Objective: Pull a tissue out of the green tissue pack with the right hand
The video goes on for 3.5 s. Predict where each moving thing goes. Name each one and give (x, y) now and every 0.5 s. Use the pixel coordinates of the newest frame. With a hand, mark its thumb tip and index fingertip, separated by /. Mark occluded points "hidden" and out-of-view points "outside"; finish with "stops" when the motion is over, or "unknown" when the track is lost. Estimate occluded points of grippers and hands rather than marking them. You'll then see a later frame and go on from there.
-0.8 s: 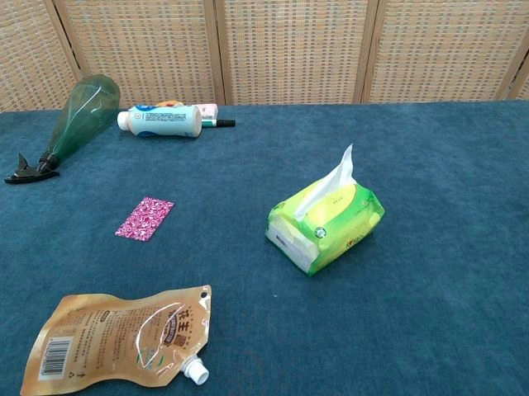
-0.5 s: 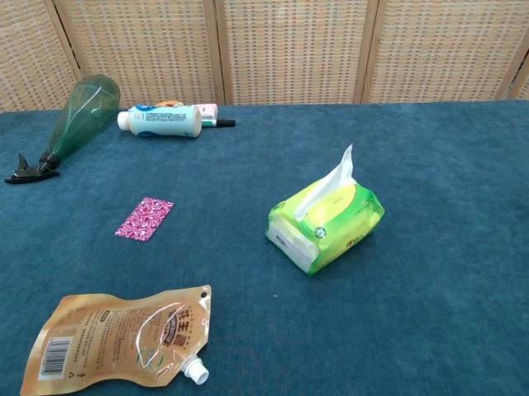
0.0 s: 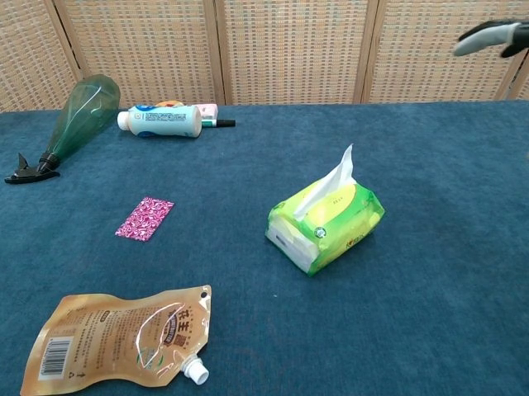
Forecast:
white tissue: (327, 186) (327, 186) (327, 181) (327, 162) (327, 165) (331, 286) (364, 330) (347, 336)
right robot hand: (527, 116)/(455, 52) (409, 194)/(341, 131) (368, 176)/(333, 142) (343, 131)/(333, 124) (375, 89)/(361, 91) (390, 232)/(356, 217) (439, 246)/(338, 191) (517, 147)/(441, 54)

